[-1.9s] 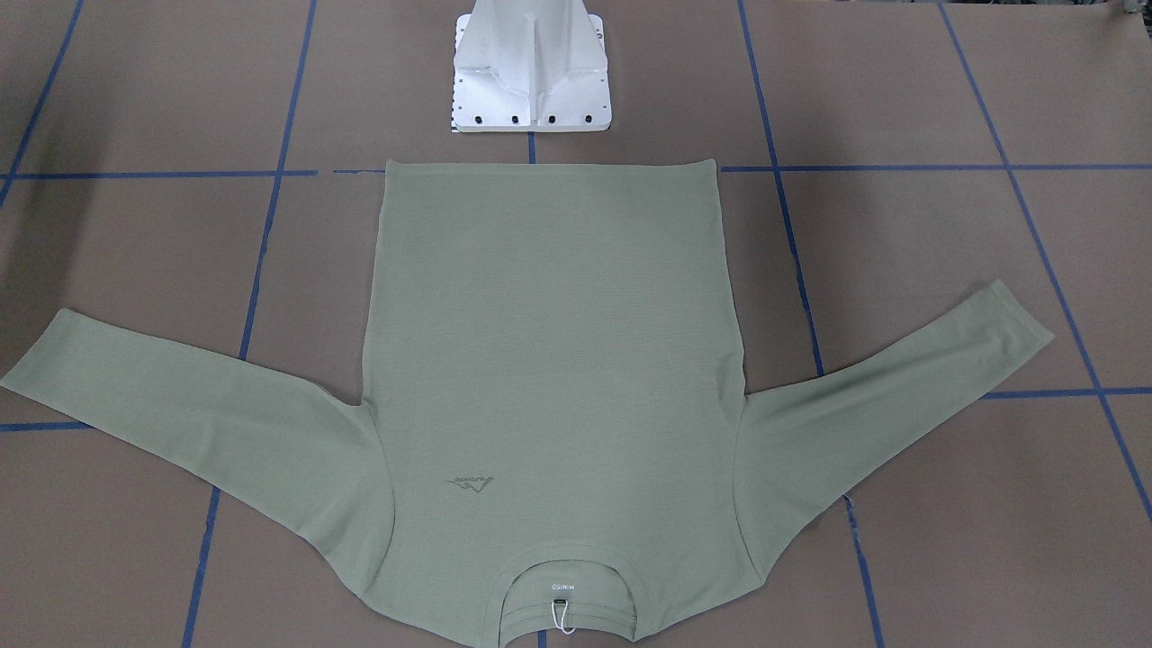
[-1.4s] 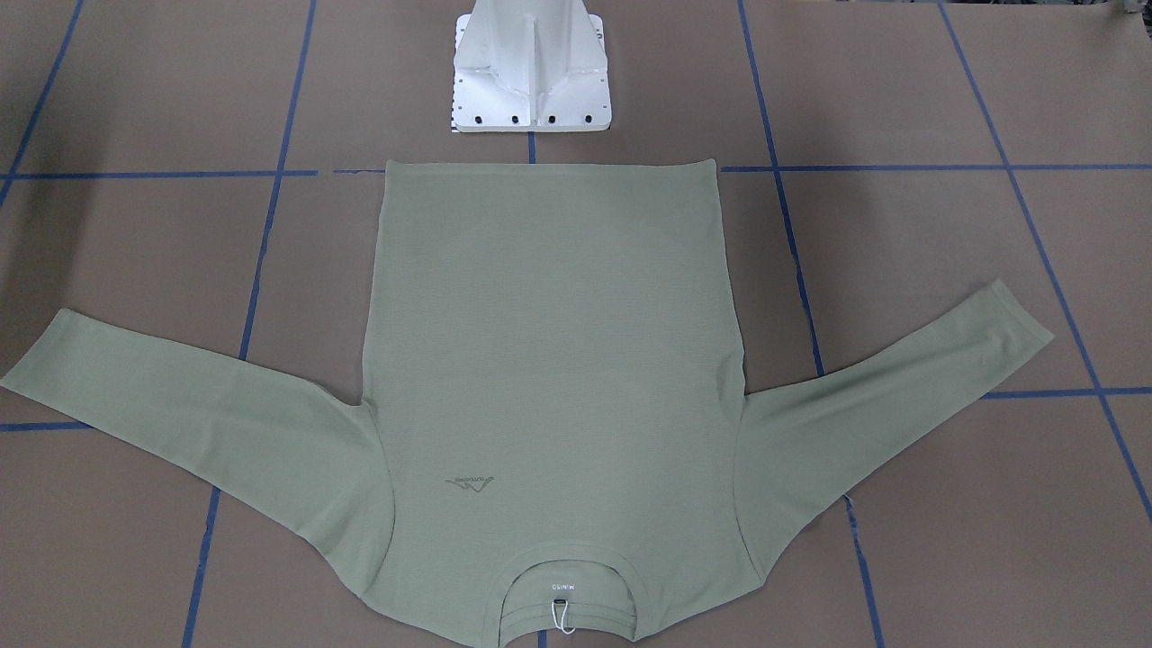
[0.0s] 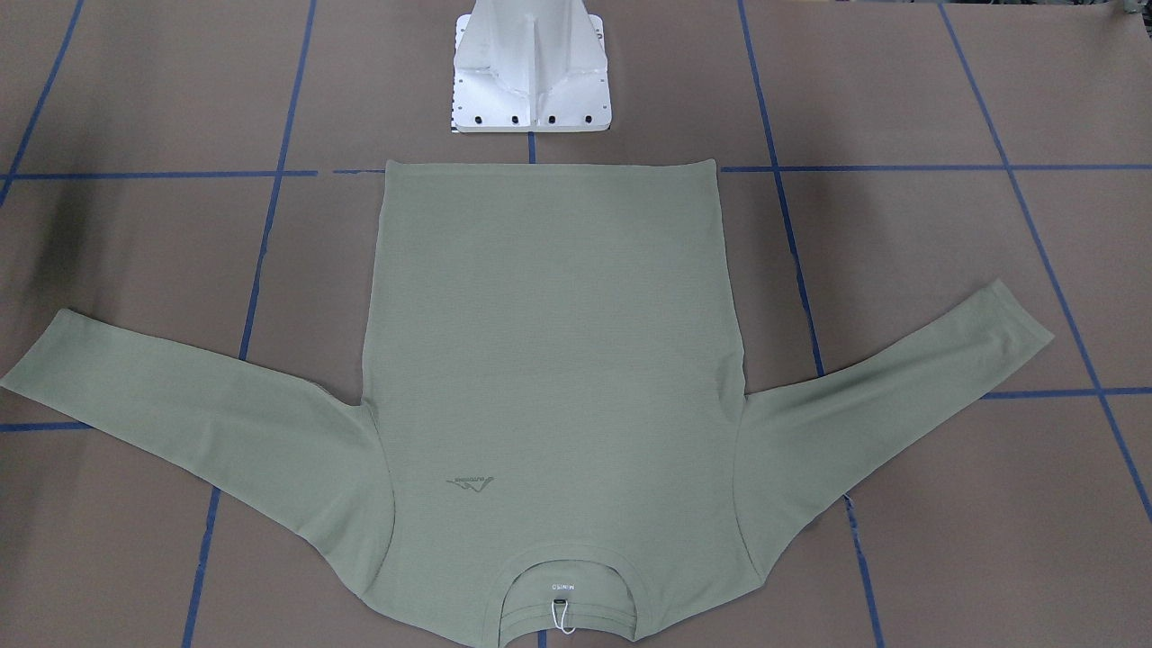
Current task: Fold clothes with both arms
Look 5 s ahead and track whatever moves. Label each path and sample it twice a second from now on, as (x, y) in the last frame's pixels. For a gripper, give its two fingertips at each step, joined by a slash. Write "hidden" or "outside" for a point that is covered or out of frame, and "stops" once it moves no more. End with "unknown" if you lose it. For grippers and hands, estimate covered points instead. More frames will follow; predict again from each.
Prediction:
green long-sleeved shirt: (545, 405) (545, 405) (545, 405) (545, 405) (545, 405) (545, 405) (546, 405) (549, 405) (555, 405) (574, 405) (587, 402)
robot's right gripper: outside (6, 384)/outside (8, 375)/outside (32, 367)/outside (42, 370)/outside (42, 374)/(0, 379) (33, 384)/(30, 385) (42, 376)/(40, 377) (80, 343)/(78, 343) (233, 333)/(231, 333) (482, 371)/(480, 370)

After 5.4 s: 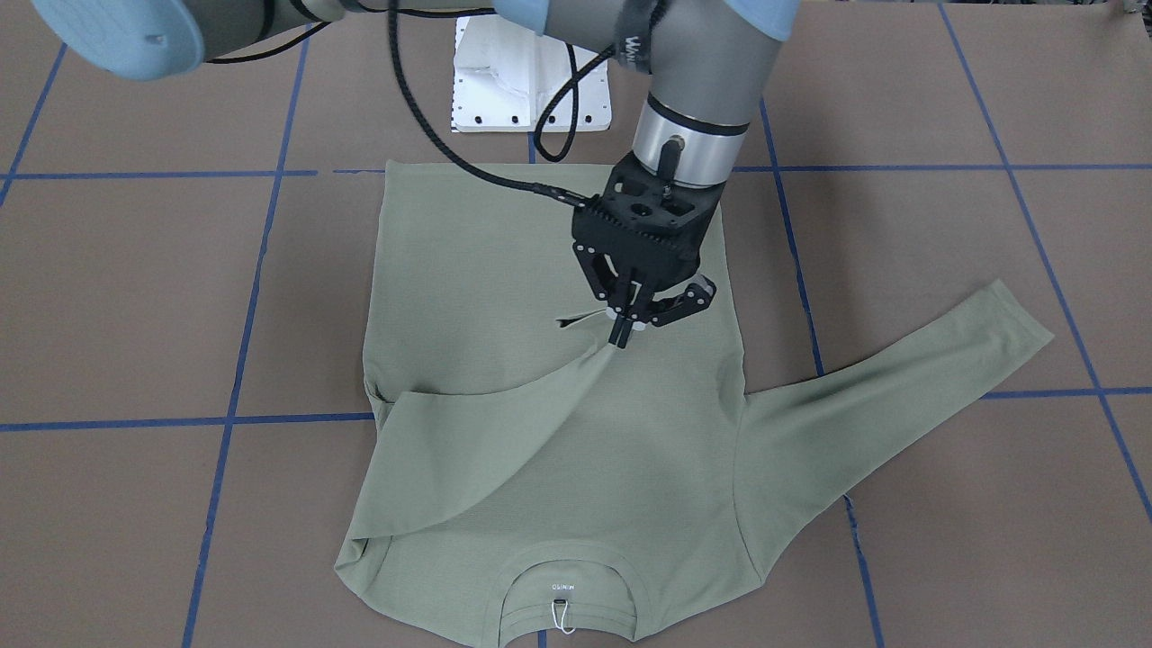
robot's left gripper: outside outside outside outside outside outside (1121, 290)/(1043, 263) (1075, 296)/(1005, 274) (1055, 300)/(991, 278) (1036, 299)/(975, 275) (1023, 298)/(979, 280)
robot's right gripper: (617, 344)/(615, 343) (693, 346)/(691, 345) (699, 358)/(697, 358) (720, 367)/(695, 359) (742, 373)/(661, 344) (601, 402)/(504, 378) (341, 394)/(237, 401) (150, 322)/(48, 341) (106, 283)/(5, 300) stops

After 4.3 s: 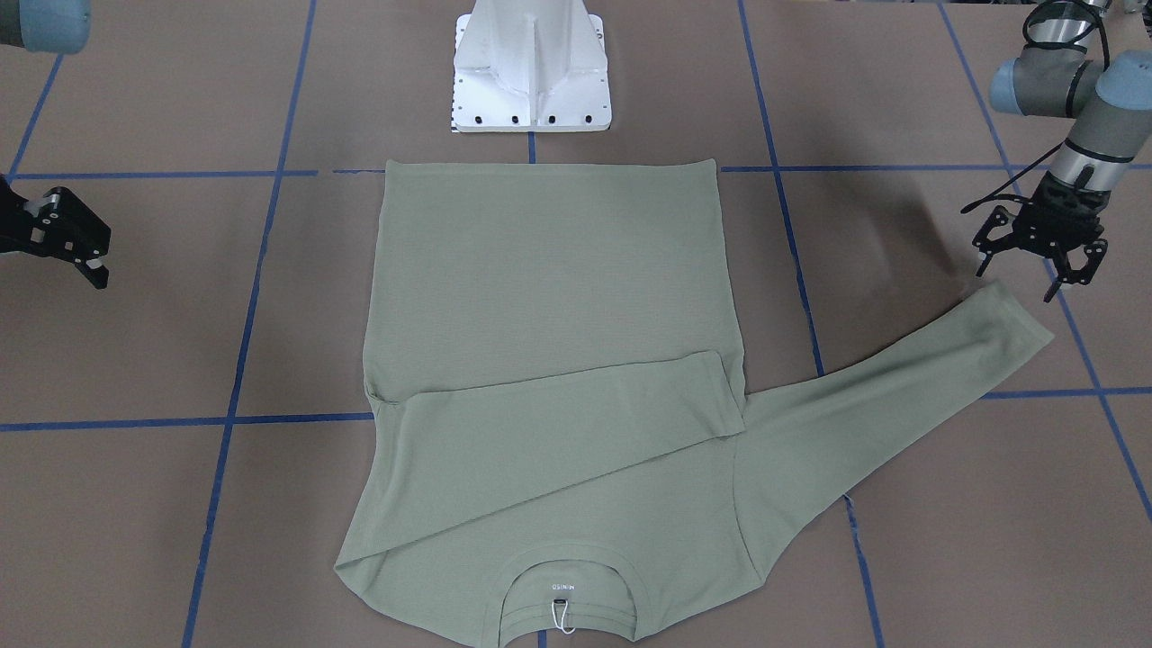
green long-sleeved shirt: (598, 400) (598, 400) (598, 400) (598, 400) (596, 400) (585, 401) (573, 403) (566, 402) (561, 401) stops
robot's left gripper: (1043, 300)/(981, 276) (1030, 298)/(974, 276) (1021, 298)/(981, 281) (1009, 296)/(988, 287) (986, 301)/(985, 300) (957, 355)/(956, 354) (828, 398)/(826, 397) (565, 380)/(563, 379) (435, 334)/(433, 333) (417, 314)/(415, 312) (454, 323)/(403, 286)
robot's right gripper: (103, 282)/(2, 299) (103, 283)/(2, 300) (103, 285)/(2, 301) (102, 286)/(1, 302) (92, 289)/outside outside outside outside outside outside outside

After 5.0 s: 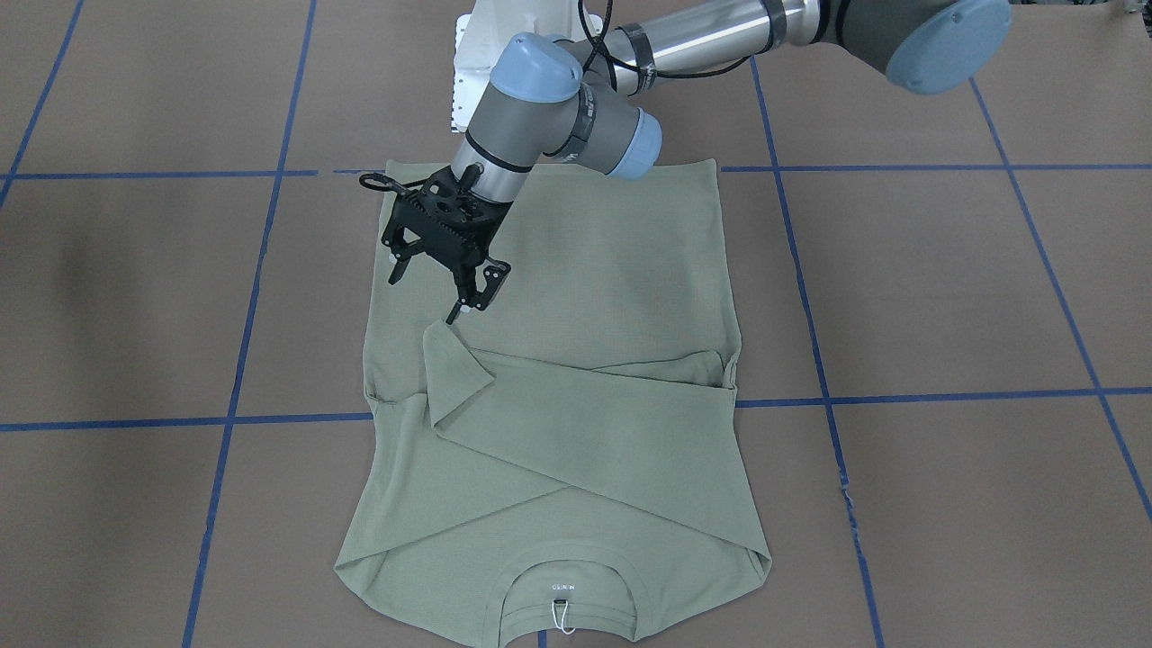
robot's left gripper: (451, 321)/(400, 286) (558, 352)/(497, 312) (750, 366)/(681, 319) (877, 382)/(803, 333) (897, 381)/(822, 332) stops
robot's right gripper: outside outside (212, 337)/(119, 348) (406, 345)/(325, 343) (497, 371)/(430, 362) (507, 383)/(452, 374) (500, 383)/(456, 376) (493, 384)/(459, 378) (485, 383)/(469, 381) (480, 382)/(480, 382) (440, 384)/(440, 384)

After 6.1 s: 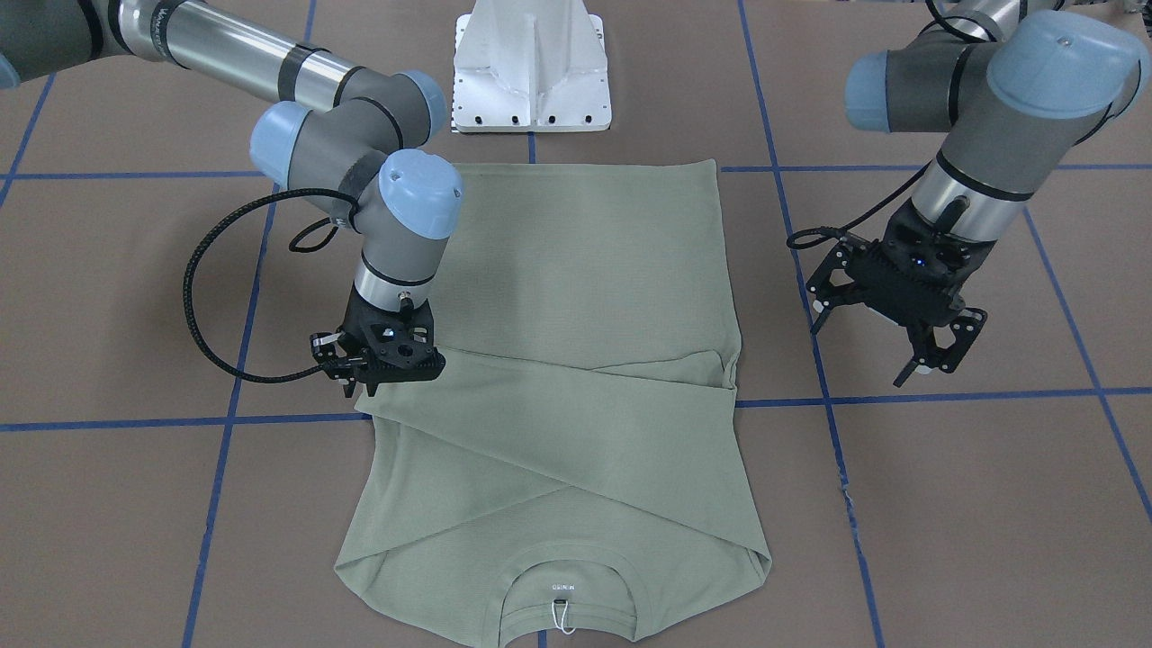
robot's left gripper: (894, 380)/(819, 333) (878, 372)/(804, 328) (832, 283)/(761, 250) (788, 229)/(727, 204) (748, 204)/(706, 195) (735, 184)/(698, 178) (725, 172)/(692, 168) (719, 168)/(688, 166) stops
robot's right gripper: (369, 391)/(349, 392) (423, 367)/(354, 369) (402, 262)/(332, 259) (424, 174)/(363, 172) (421, 155)/(368, 155) stops

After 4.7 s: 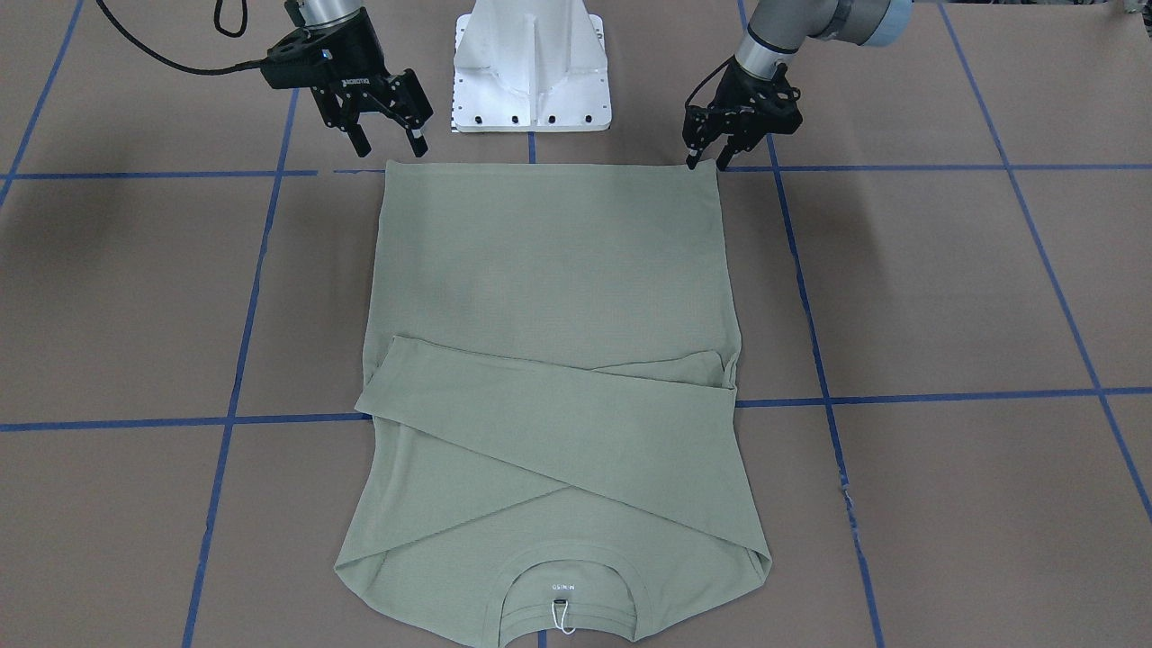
robot's left gripper: (717, 170)/(690, 168) (706, 170)/(696, 169) (694, 163)/(693, 163) (686, 155)/(685, 155) (692, 161)/(691, 161) (692, 158)/(691, 158) (701, 152)/(699, 152) stops
robot's right gripper: (421, 157)/(369, 157) (421, 157)/(369, 157) (400, 166)/(350, 162) (395, 161)/(352, 153) (388, 159)/(352, 152) (392, 157)/(362, 152) (407, 155)/(382, 151) (408, 162)/(381, 158) (404, 169)/(378, 167) (416, 173)/(389, 170) (410, 177)/(402, 176)

